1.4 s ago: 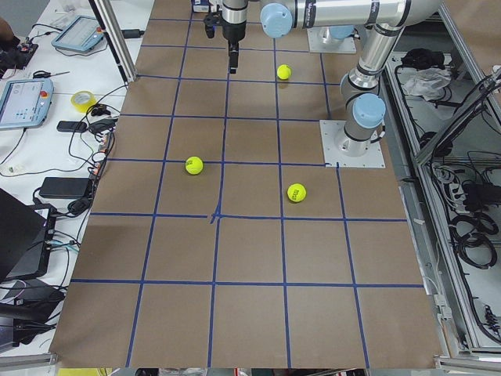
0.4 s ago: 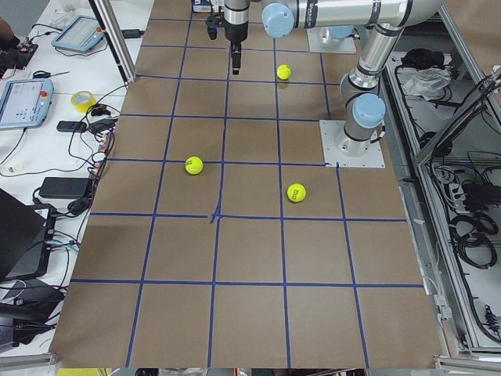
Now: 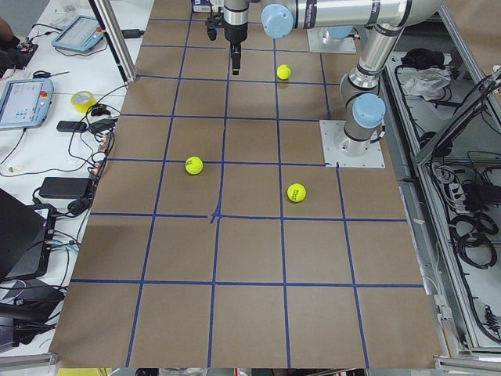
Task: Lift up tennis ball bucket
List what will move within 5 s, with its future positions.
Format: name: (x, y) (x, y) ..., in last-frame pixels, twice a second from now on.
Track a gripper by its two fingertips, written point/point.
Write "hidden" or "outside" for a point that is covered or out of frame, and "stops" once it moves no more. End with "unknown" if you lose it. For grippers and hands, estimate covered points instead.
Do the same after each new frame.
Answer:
white and blue tennis ball can: (204, 5) (204, 5) (204, 5) (204, 5) (204, 5) (204, 5) (204, 5) (204, 5) (204, 3) (201, 6) (197, 14)
robot's right gripper: outside outside outside (207, 1)/outside (210, 8)/(211, 0) (211, 13)/(212, 5) (212, 14)/(212, 6) (212, 14)/(212, 8) (212, 10)/(211, 5) (208, 11)/(204, 6) (203, 20)/(197, 14)

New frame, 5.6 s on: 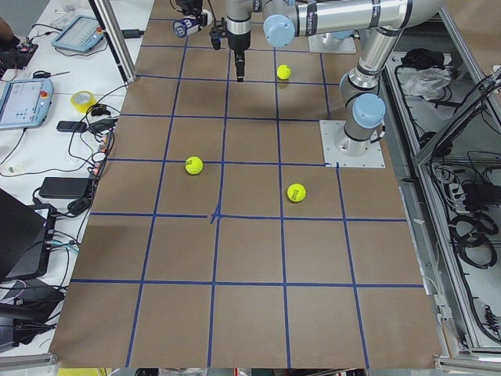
white and blue tennis ball can: (192, 23) (195, 42) (203, 58) (212, 73) (220, 86) stops
robot's left gripper: (240, 83)/(239, 67) (243, 83)/(241, 68) (242, 84)/(240, 68) (241, 82)/(240, 67) (239, 80)/(237, 64) (238, 79)/(237, 64) (238, 80)/(237, 65) (238, 81)/(237, 65) (238, 81)/(237, 66) (228, 88)/(226, 71) (217, 96)/(216, 77)
robot's right gripper: (200, 35)/(190, 29) (206, 48)/(194, 43) (215, 64)/(202, 62) (222, 82)/(209, 80) (226, 88)/(214, 87) (228, 91)/(215, 90) (229, 91)/(212, 88) (227, 86)/(209, 81) (221, 53)/(204, 44) (225, 12)/(209, 3) outside

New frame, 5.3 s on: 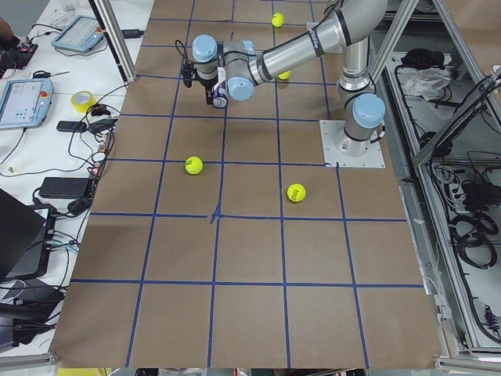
white and blue tennis ball can: (219, 87) (219, 87) (219, 87) (219, 87) (219, 87) (216, 86) (211, 84) (205, 83) (201, 82) (198, 82) (194, 82)
robot's left gripper: (212, 103)/(211, 84) (211, 110)/(209, 92) (215, 108)/(213, 89) (219, 104)/(216, 85) (220, 102)/(217, 83) (220, 99)/(218, 86) (213, 90)/(212, 85) (200, 76)/(200, 75) (194, 67)/(194, 67) (192, 67)/(192, 67) (190, 66)/(190, 66)

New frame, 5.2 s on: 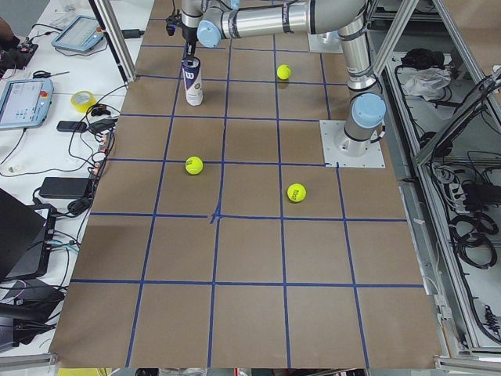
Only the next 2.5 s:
robot's left gripper: (190, 65)/(191, 63) (192, 63)/(193, 51) (197, 58)/(198, 45) (204, 64)/(205, 49) (222, 70)/(223, 55) (232, 71)/(232, 55)

